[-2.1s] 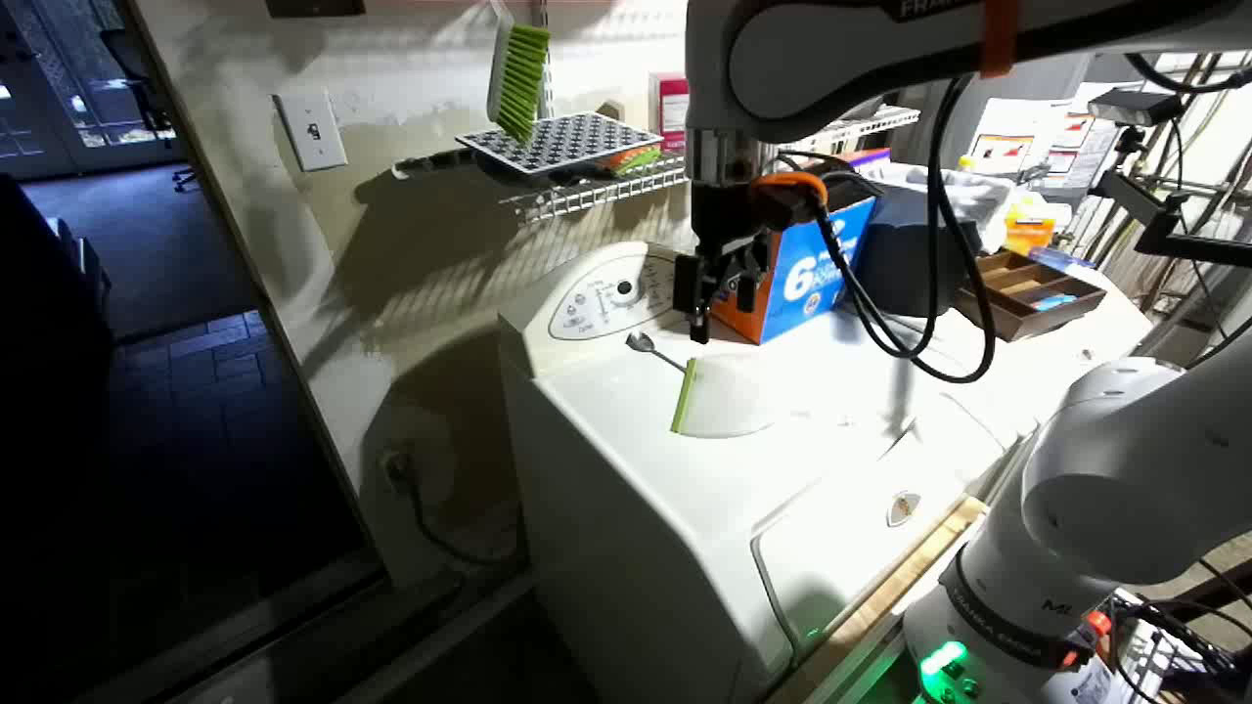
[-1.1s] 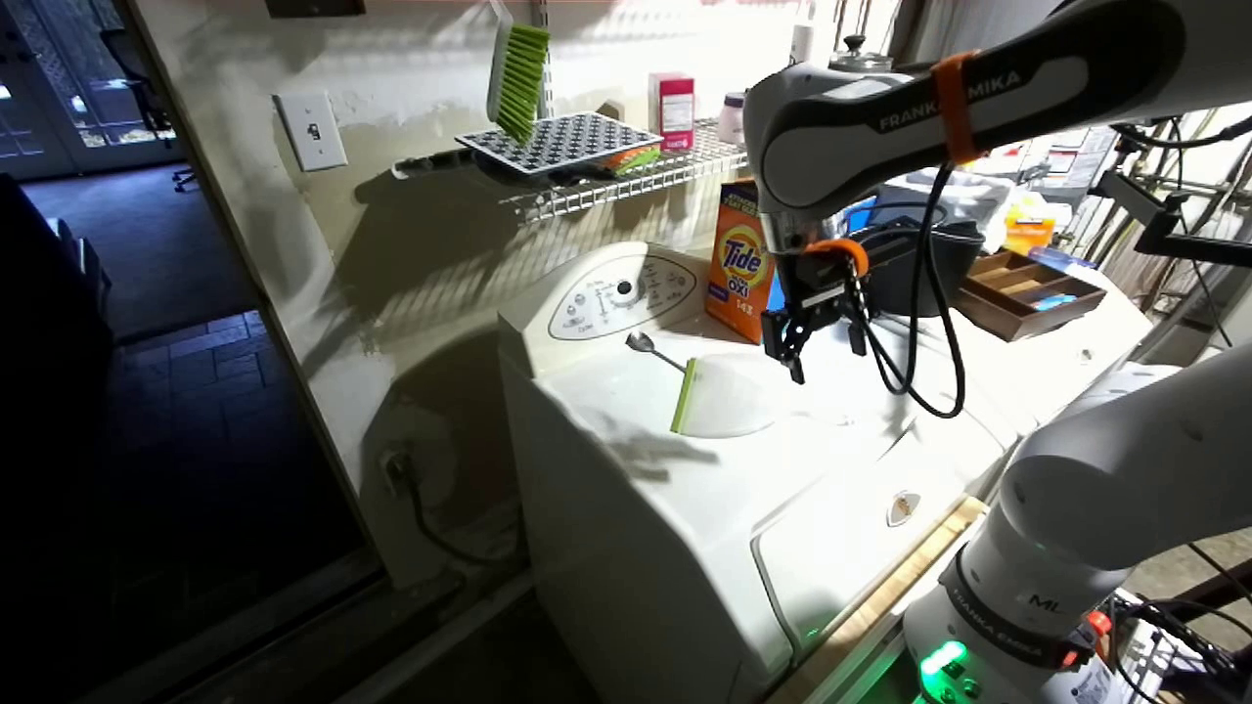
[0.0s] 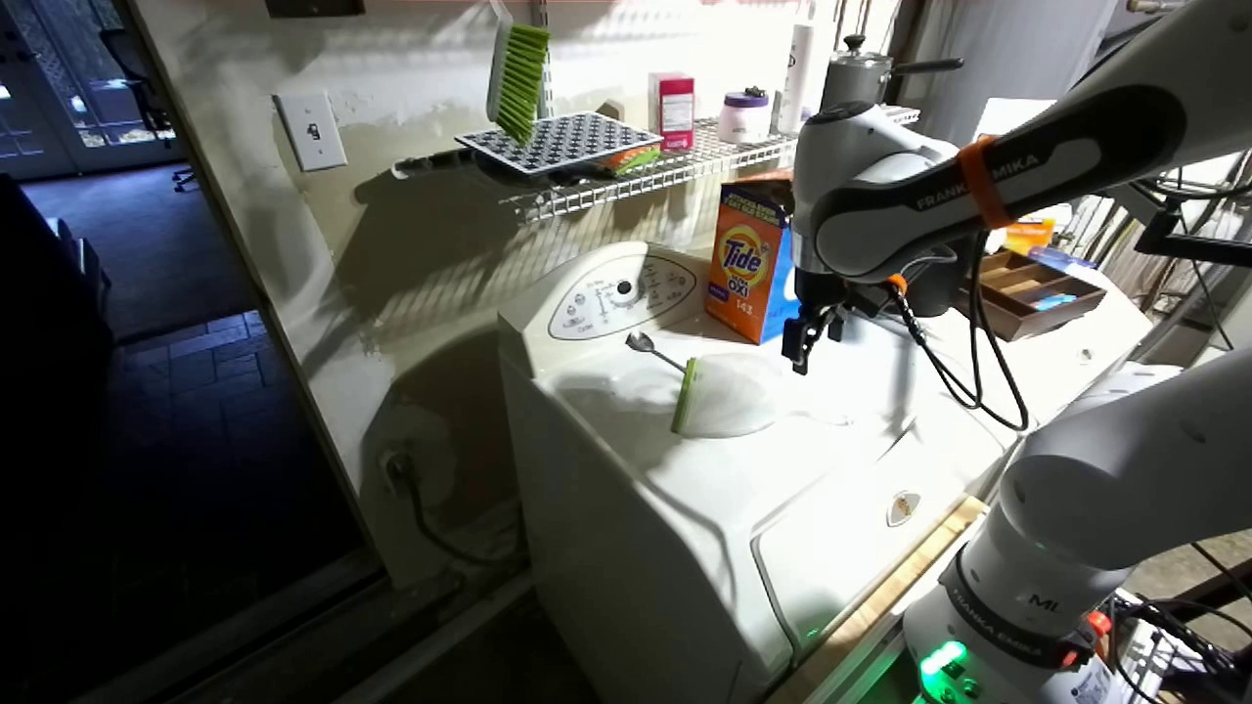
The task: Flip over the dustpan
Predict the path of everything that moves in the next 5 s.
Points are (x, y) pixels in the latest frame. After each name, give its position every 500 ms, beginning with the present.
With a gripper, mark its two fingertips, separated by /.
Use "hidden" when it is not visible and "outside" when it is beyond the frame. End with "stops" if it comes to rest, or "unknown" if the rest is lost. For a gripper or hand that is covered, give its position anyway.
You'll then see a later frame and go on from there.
translucent dustpan with green edge: (739, 397) (739, 397) (739, 397) (739, 397) (739, 397) (739, 397) (739, 396) (732, 396) (717, 399) (711, 393) (713, 380)
gripper: (833, 339)/(801, 370) (840, 351)/(821, 383) (844, 377)/(840, 409) (845, 392)/(843, 424) (843, 405)/(841, 433) (845, 404)/(843, 434) (844, 413)/(843, 430) (840, 405)/(839, 418) (819, 416)/(821, 425) (825, 425)/(829, 427) (844, 424)/(849, 416)

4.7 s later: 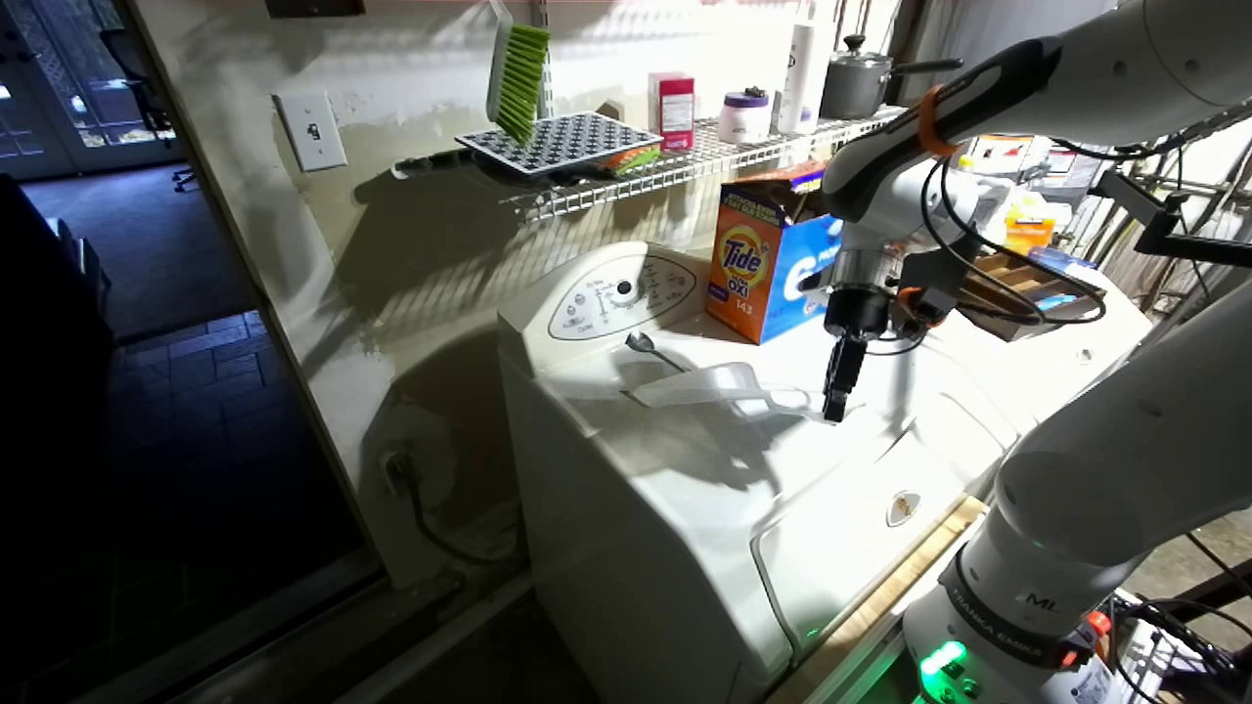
translucent dustpan with green edge: (710, 387) (716, 374) (713, 348) (721, 320) (728, 320) (729, 345) (731, 358) (732, 362) (735, 371) (738, 384) (741, 397)
gripper: (832, 425)/(836, 422) (850, 418)/(854, 404) (846, 394)/(849, 373) (847, 361)/(851, 335) (855, 352)/(854, 324) (842, 368)/(837, 340) (843, 348)/(835, 322) (838, 339)/(827, 314) (844, 337)/(830, 313) (848, 338)/(832, 317) (851, 343)/(834, 323)

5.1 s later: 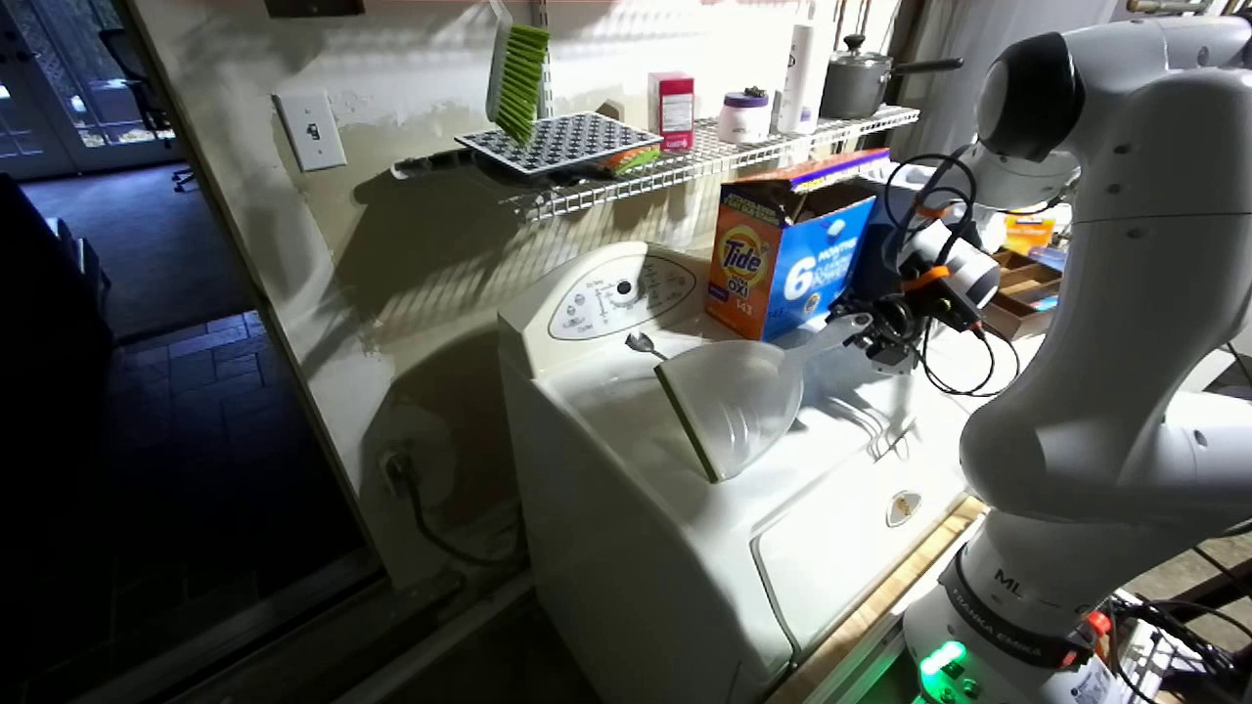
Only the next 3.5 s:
translucent dustpan with green edge: (741, 399) (738, 409) (734, 419) stops
gripper: (852, 343)/(834, 324) (868, 354)/(834, 319) (888, 340)/(837, 300) (894, 286)/(828, 254) (903, 277)/(826, 262) (940, 265)/(862, 276) (958, 253)/(888, 280) (912, 253)/(844, 270)

